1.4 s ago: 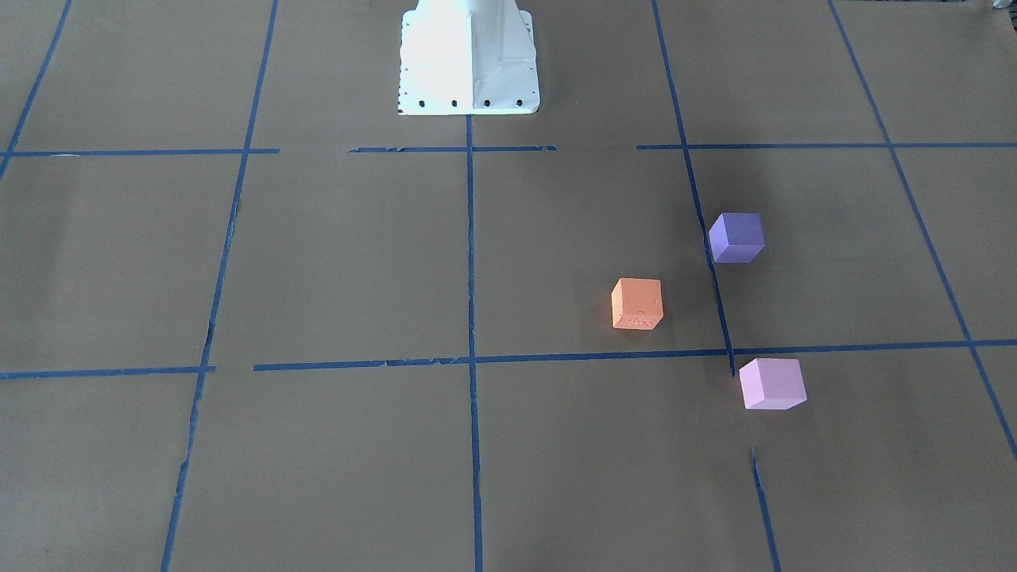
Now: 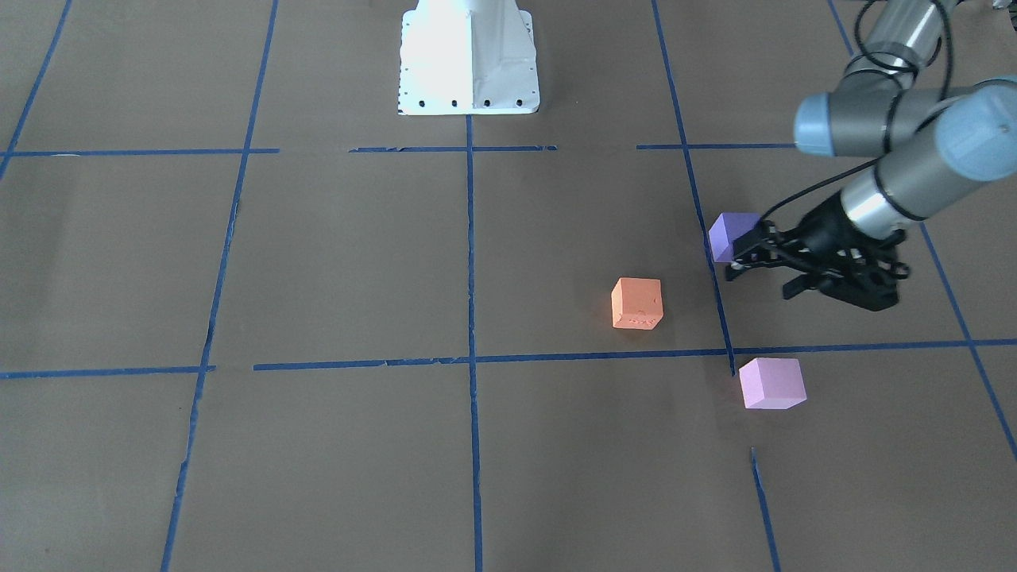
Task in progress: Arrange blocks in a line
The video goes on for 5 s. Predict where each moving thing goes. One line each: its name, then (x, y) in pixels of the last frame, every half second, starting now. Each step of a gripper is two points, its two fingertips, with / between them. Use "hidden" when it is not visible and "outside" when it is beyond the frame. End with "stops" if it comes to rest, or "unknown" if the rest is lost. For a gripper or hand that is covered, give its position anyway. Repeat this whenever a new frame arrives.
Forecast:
orange block: (637, 304) (637, 304) (637, 304) (642, 304) (663, 307) (684, 311) (707, 313) (741, 315) (773, 316) (763, 316) (763, 316)
robot's left gripper: (788, 296)/(734, 278) (693, 311)/(639, 307) (683, 316)/(627, 317) (660, 302)/(605, 302) (653, 304)/(602, 303) (655, 314)/(619, 312) (738, 311)/(701, 307) (781, 305)/(744, 303) (780, 318)/(745, 316) (776, 317)/(740, 315) (788, 307)/(733, 302)

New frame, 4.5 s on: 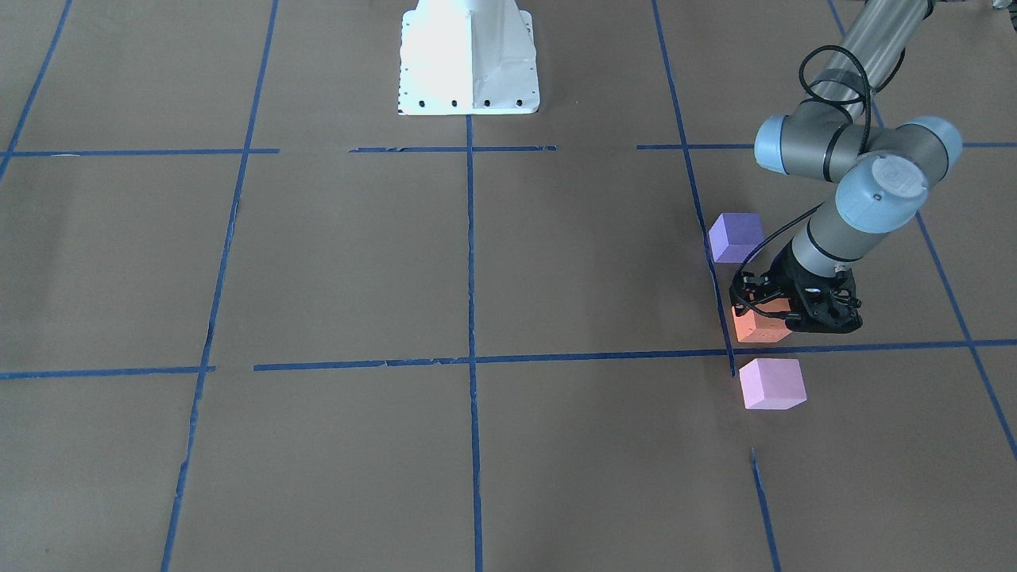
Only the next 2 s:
robot's left gripper: (776, 316)/(738, 314) (791, 307)/(735, 302) (958, 321)/(887, 315) outside outside

